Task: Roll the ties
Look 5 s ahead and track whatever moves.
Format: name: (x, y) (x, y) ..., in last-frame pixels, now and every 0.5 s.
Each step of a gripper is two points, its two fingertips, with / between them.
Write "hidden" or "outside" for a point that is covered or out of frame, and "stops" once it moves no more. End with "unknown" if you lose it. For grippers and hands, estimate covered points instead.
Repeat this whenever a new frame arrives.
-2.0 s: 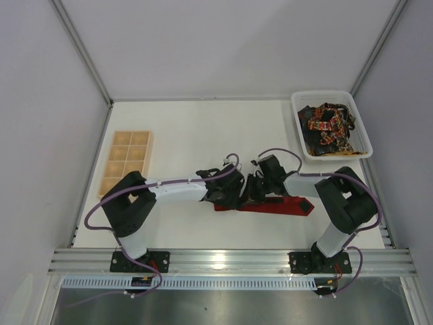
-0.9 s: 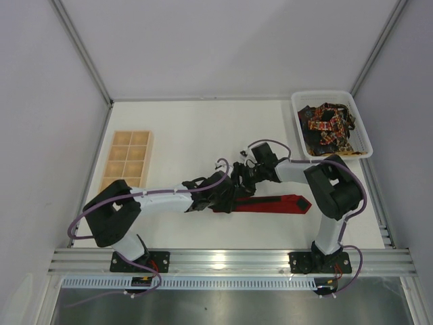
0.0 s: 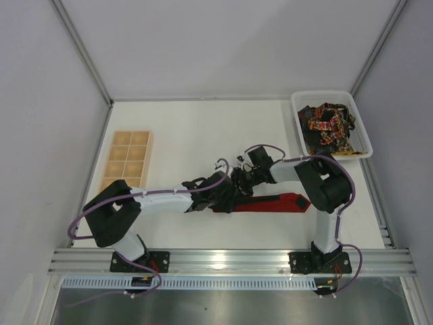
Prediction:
robot's left gripper: (218, 202)/(232, 206) (217, 202)/(232, 207) (206, 192)/(221, 193) (207, 209)/(217, 207) (206, 211)/(215, 209) (211, 208)/(218, 206) (214, 208)/(216, 207) (216, 207)/(216, 207) (213, 208)/(213, 208) stops
robot's right gripper: (223, 198)/(228, 201) (224, 199)/(226, 200) (223, 201)/(224, 201) (224, 204)/(225, 205) (224, 204)/(226, 205) (225, 204)/(227, 205) (225, 205)/(227, 205) (226, 204)/(228, 205) (230, 201)/(237, 203) (228, 203)/(230, 203) (225, 205)/(227, 205)

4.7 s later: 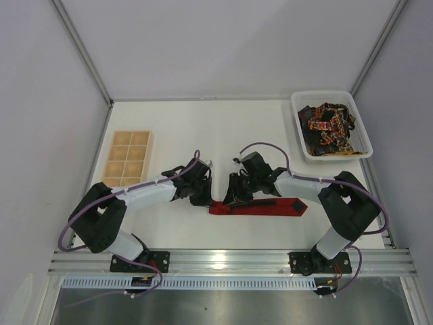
red tie: (259, 207) (258, 207) (258, 206) (256, 203) (254, 202) (252, 202) (253, 201) stops
robot's left gripper: (212, 205)/(212, 205) (213, 204)/(213, 204) (220, 202)/(220, 202) (223, 204)/(223, 204) (226, 202)/(226, 202) (227, 203)/(227, 203) (229, 201)/(229, 201) (230, 201)/(230, 201) (233, 201)/(233, 201) (235, 201)/(235, 201) (236, 198)/(236, 198)
robot's right gripper: (224, 204)/(228, 204) (225, 204)/(227, 205) (224, 205)/(226, 205) (224, 206)/(226, 206) (225, 206)/(228, 206) (226, 206)/(228, 206) (234, 205)/(235, 205) (240, 198)/(242, 198) (241, 201)/(242, 201) stops

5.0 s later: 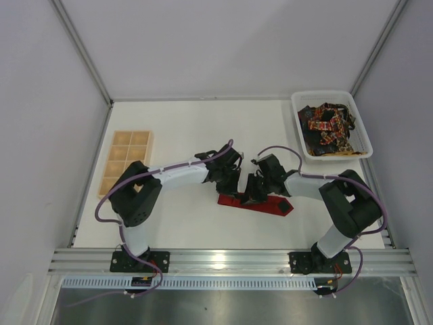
robot's left gripper: (236, 198)/(236, 198) (237, 199)/(237, 199) (237, 198)/(237, 198) (236, 199)/(238, 199) (236, 198)/(240, 198) (237, 197)/(241, 198) (237, 198)/(241, 199) (237, 198)/(242, 199) (239, 190)/(248, 192) (215, 185)/(227, 183) (218, 193)/(228, 191)
robot's right gripper: (241, 203)/(242, 203) (241, 203)/(241, 203) (241, 203)/(242, 203) (242, 192)/(243, 192) (243, 192)/(244, 193) (241, 190)/(242, 190) (240, 192)/(241, 193) stops

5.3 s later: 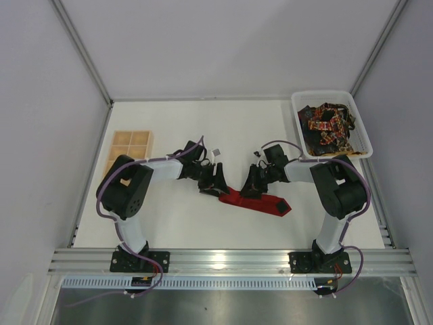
robot's right gripper: (240, 194)/(241, 195) (240, 194)/(241, 195) (240, 194)/(241, 195) (240, 194)/(241, 195) (240, 194)/(241, 195) (240, 194)/(240, 195) (240, 194)/(240, 195) (240, 194)/(240, 195) (240, 192)/(242, 193) (249, 188)/(251, 189) (247, 194)/(249, 195)

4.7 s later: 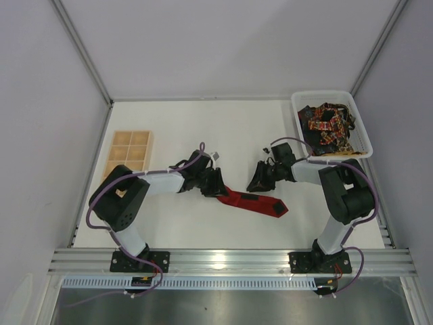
robot's right gripper: (248, 189)/(250, 190) (248, 195)/(249, 195) (251, 196)/(255, 197) (255, 202)/(260, 203) (256, 205)/(259, 205) (259, 208)/(261, 209) (253, 199)/(258, 200) (241, 199)/(242, 199) (238, 200)/(238, 200) stops

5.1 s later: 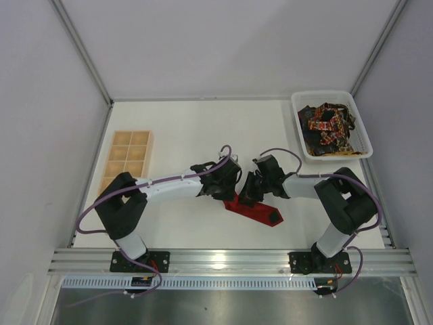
robot's left gripper: (228, 198)/(233, 199) (226, 197)/(232, 198) (228, 196)/(233, 197) (229, 197)/(234, 198) (231, 198)/(236, 200) (235, 200)/(240, 201) (237, 201)/(242, 203) (239, 201)/(244, 203) (242, 204)/(247, 206) stops
robot's right gripper: (237, 200)/(237, 200) (238, 201)/(238, 201) (239, 201)/(239, 201) (241, 202)/(241, 202) (239, 201)/(239, 201) (238, 202)/(238, 202) (239, 204)/(239, 204) (242, 203)/(242, 203) (250, 200)/(250, 200) (253, 202)/(253, 202) (254, 201)/(254, 201)

